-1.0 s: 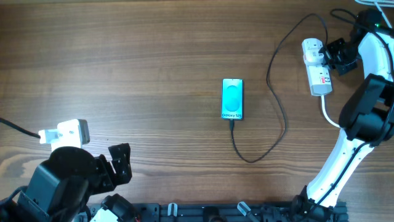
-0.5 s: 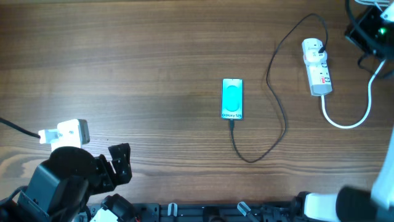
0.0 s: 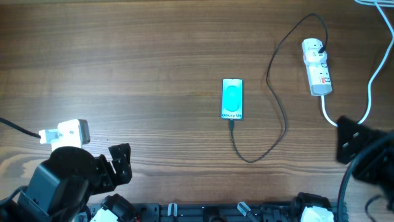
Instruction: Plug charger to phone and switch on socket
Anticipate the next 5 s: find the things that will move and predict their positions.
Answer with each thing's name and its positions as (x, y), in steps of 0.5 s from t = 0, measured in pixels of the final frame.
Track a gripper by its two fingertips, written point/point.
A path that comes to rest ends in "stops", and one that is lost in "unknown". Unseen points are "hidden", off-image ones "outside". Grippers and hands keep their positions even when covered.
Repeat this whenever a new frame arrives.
robot's left gripper: (87, 156)/(128, 147) (87, 156)/(129, 147) (87, 156)/(129, 147) (87, 156)/(129, 147) (87, 156)/(129, 147) (87, 156)/(129, 147) (88, 134)/(125, 117) (117, 127)/(142, 122) (103, 123)/(131, 117) (101, 120)/(132, 116) (100, 119)/(133, 117)
robot's right gripper: (338, 118)/(374, 131) (294, 187)/(334, 184) (284, 135)/(324, 115) (284, 111)/(305, 113) (281, 114)/(313, 112) stops

